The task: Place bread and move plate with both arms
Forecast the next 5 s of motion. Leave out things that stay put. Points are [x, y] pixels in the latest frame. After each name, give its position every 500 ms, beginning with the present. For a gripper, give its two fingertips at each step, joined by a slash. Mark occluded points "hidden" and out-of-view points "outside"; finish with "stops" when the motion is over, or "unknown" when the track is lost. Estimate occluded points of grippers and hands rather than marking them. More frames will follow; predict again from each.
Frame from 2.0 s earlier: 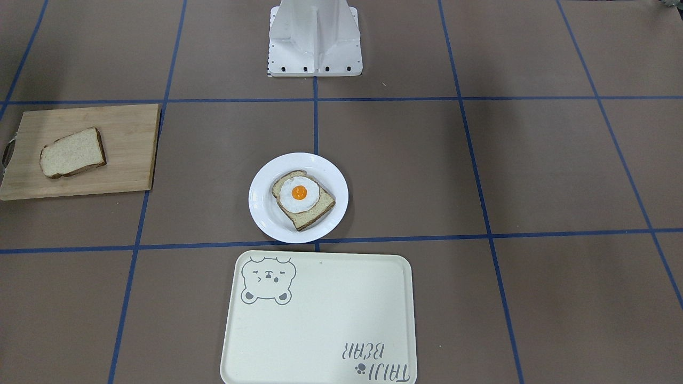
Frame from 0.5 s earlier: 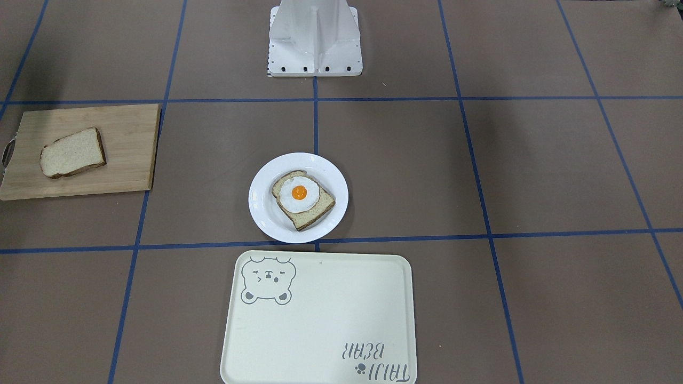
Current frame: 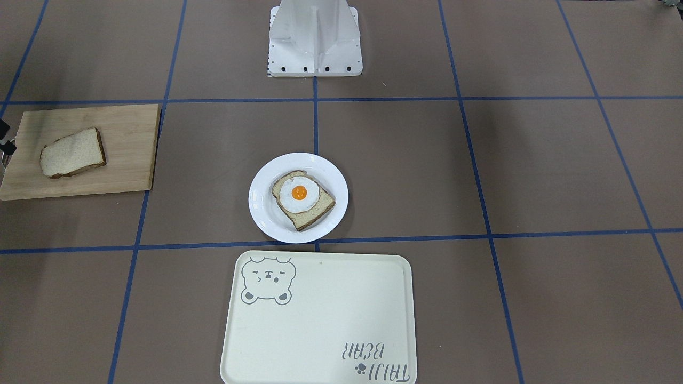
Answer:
plain bread slice: [74, 153] [74, 153] [74, 153] [74, 153] [76, 151] [80, 150] [84, 148] [87, 155] [90, 162] [93, 169] [178, 177]
robot's right gripper: [14, 154]/outside [53, 164]/[23, 166] [43, 155]/[19, 156] [52, 155]/[30, 156] [59, 155]/[37, 156] [59, 156]/[48, 156] [57, 153]/[56, 154] [47, 144]/[46, 145] [34, 141]/[33, 141] [53, 163]/[53, 164] [145, 183]/[145, 183]

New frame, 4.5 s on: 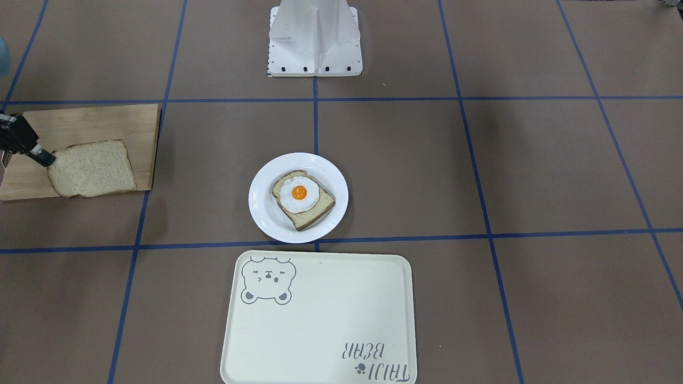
plain bread slice: [93, 169] [178, 177] [263, 186] [285, 195] [290, 199] stops
robot's left gripper: outside outside outside outside outside outside outside outside outside outside [642, 178]/[606, 160]
robot's right gripper: [53, 163]/[53, 164] [145, 183]/[145, 183] [246, 165]/[245, 164] [268, 179]/[268, 179] [275, 169]/[275, 169] [278, 162]/[278, 162] [277, 169]/[275, 168] [289, 159]/[269, 151] [269, 170]/[230, 161] [136, 212]/[80, 214] outside

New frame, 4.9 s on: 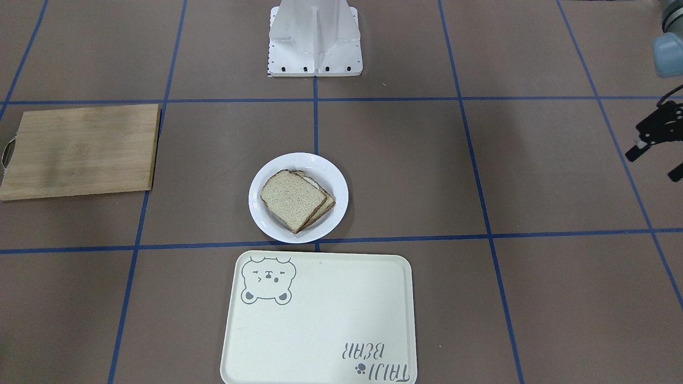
plain bread slice: [293, 199] [293, 199] [293, 199] [293, 199] [293, 199] [293, 199] [293, 200] [289, 201] [286, 202] [279, 200] [281, 207]
robot's left gripper: [669, 178]/[629, 159] [525, 174]/[498, 161] [427, 177]/[401, 168] [385, 179]/[364, 171] [354, 171]/[338, 164] [346, 174]/[330, 168] [339, 178]/[325, 174] [332, 184]/[321, 181] [330, 186]/[320, 183] [324, 184]/[322, 183] [319, 178]/[317, 178]

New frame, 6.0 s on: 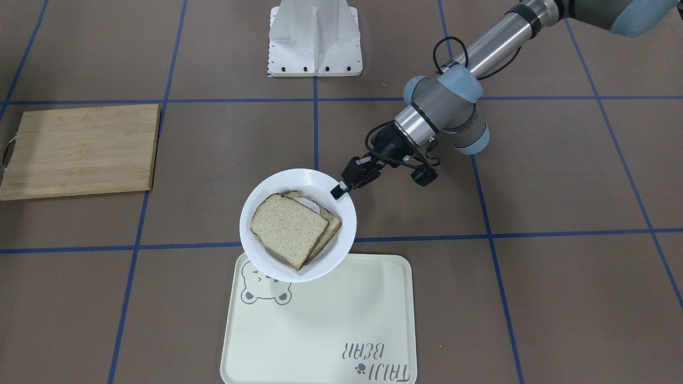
plain bread slice: [289, 229] [297, 299] [302, 319] [307, 329] [309, 328] stops
white round plate: [298, 225] [306, 290] [311, 309] [315, 320] stops
bread slice with fried egg: [303, 226] [310, 289] [315, 307] [319, 318] stops
robot's left gripper: [333, 196]/[332, 196] [336, 249]/[335, 249] [341, 279]/[340, 280] [340, 275]/[338, 276] [361, 247]/[342, 251] [383, 220]/[355, 219] [473, 208]/[434, 202] [632, 211]/[581, 201] outside outside outside

